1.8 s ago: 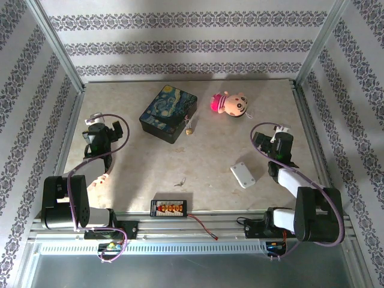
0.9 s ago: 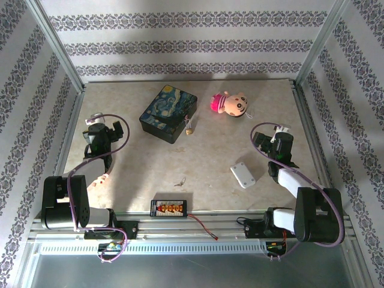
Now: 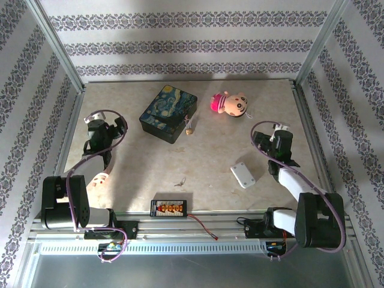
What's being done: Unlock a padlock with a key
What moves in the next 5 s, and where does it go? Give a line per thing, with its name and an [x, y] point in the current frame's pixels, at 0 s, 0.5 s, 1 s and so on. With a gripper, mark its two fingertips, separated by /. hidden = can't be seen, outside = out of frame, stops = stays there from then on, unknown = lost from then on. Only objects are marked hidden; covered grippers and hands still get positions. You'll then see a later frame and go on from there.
Starry Night tin box: [169, 113] [169, 113] [169, 113] [169, 113] [170, 114] [177, 116] [184, 121] stops
brass padlock: [189, 129] [189, 129] [189, 129] [189, 129] [189, 130] [192, 135] [196, 142] stops
robot's left gripper: [102, 126]/[121, 118] [122, 125]/[137, 116] [136, 129]/[151, 119] [143, 130]/[155, 121] [149, 126]/[160, 118] [154, 121]/[161, 116] [160, 124]/[168, 119] [156, 119]/[170, 111] [143, 132]/[160, 124] [140, 138]/[157, 129] [137, 139]/[153, 130]
robot's right gripper: [258, 132]/[278, 137] [239, 107]/[260, 109] [198, 85]/[210, 84] [185, 88]/[196, 87] [184, 92]/[192, 93] [195, 101]/[201, 102] [204, 114]/[211, 115] [206, 112]/[220, 113] [194, 156]/[205, 154] [179, 181]/[186, 178] [177, 182]/[183, 179]

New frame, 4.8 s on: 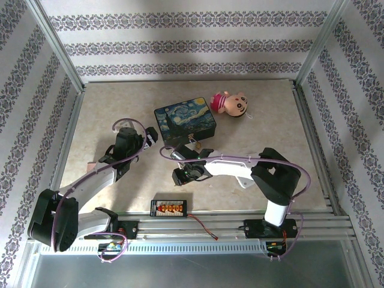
small key on a ring: [181, 183] [181, 183] [181, 183] hidden hidden hidden hidden hidden hidden [201, 127] [201, 126]
robot's left gripper: [138, 139]/[154, 130] [136, 140]/[152, 131] [135, 141]/[152, 131] [135, 141]/[152, 131] [135, 140]/[152, 130] [140, 137]/[156, 129] [151, 133]/[164, 126] [169, 122]/[177, 115] [184, 123]/[188, 115] [191, 126]/[195, 124] [198, 131]/[202, 138]
robot's right gripper: [176, 180]/[182, 177] [177, 183]/[183, 180] [177, 185]/[182, 182] [180, 183]/[180, 183] [182, 173]/[182, 173] [198, 160]/[198, 160] [212, 146]/[212, 146] [212, 139]/[212, 139] [211, 135]/[211, 135] [208, 126]/[208, 126] [203, 121]/[203, 121]

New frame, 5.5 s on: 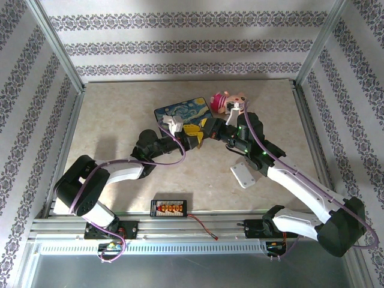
small key on a ring: [200, 124] [200, 123] [200, 123] [200, 127] [199, 133] [194, 143] [191, 150] [195, 148] [200, 136] [202, 123] [201, 123]
robot's left gripper: [201, 128]/[204, 133] [204, 125]/[206, 129] [206, 125]/[206, 125] [202, 132]/[202, 132] [199, 148]/[199, 148] [198, 154]/[198, 154] [197, 155]/[197, 155] [195, 149]/[196, 157] [185, 128]/[191, 136] [193, 123]/[197, 128] [201, 124]/[201, 125]
robot's right gripper: [202, 121]/[202, 121] [202, 120]/[202, 120] [202, 120]/[202, 120] [203, 120]/[207, 120] [197, 140]/[200, 136] [192, 151]/[195, 146] [192, 150]/[193, 149] [199, 146]/[199, 146] [202, 133]/[202, 133] [205, 120]/[205, 120] [204, 120]/[204, 120]

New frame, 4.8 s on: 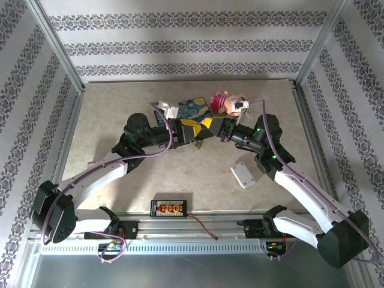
small key on a ring: [201, 123] [201, 123] [201, 123] [200, 124] [190, 134] [195, 143] [199, 141] [203, 138] stops
robot's left gripper: [200, 124]/[201, 126] [201, 123]/[201, 124] [201, 122]/[201, 122] [199, 124]/[199, 124] [187, 134]/[187, 134] [195, 146]/[195, 146] [202, 144]/[202, 144] [204, 139]/[204, 139] stops
robot's right gripper: [204, 120]/[204, 120] [204, 119]/[204, 119] [204, 120]/[204, 120] [203, 122]/[205, 121] [214, 123]/[220, 124] [208, 132]/[214, 133] [205, 136]/[209, 139] [204, 136]/[207, 140] [204, 134]/[206, 136] stops

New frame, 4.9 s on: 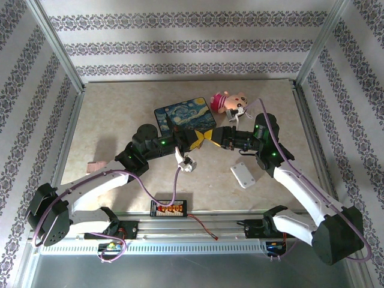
small key on a ring: [204, 137] [205, 136] [209, 133] [209, 126] [204, 121] [202, 116] stops
robot's left gripper: [204, 136]/[204, 136] [204, 134]/[203, 141] [181, 105]/[198, 131] [168, 100]/[188, 104] [184, 119]/[196, 120] [195, 117]/[198, 117] [198, 114]/[199, 114] [199, 115]/[200, 116] [200, 115]/[200, 115] [199, 115]/[200, 115] [198, 112]/[198, 112]
robot's right gripper: [204, 135]/[205, 136] [207, 134]/[207, 134] [213, 132]/[213, 132] [213, 124]/[213, 124] [207, 122]/[207, 122] [206, 115]/[206, 115] [206, 114]/[206, 114] [205, 114]/[205, 114] [203, 115]/[203, 115] stops

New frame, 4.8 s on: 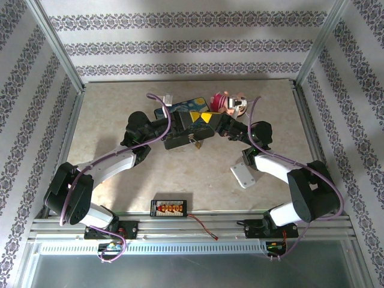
small key on a ring: [200, 114] [199, 114] [198, 115] [197, 116] [189, 121] [188, 130] [198, 141] [200, 148] stops
robot's left gripper: [198, 113]/[199, 114] [197, 110]/[197, 111] [198, 111]/[198, 111] [197, 113]/[197, 113] [189, 115]/[189, 115] [185, 126]/[185, 126] [198, 137]/[198, 137] [200, 145]/[200, 145] [203, 149]/[203, 149] stops
robot's right gripper: [202, 115]/[202, 115] [201, 115]/[201, 115] [200, 116]/[200, 116] [200, 116]/[199, 116] [205, 127]/[205, 127] [217, 140]/[222, 138] [221, 152]/[232, 148] [221, 151]/[228, 145] [207, 157]/[210, 149] [204, 154]/[206, 148] [201, 154]/[203, 149]

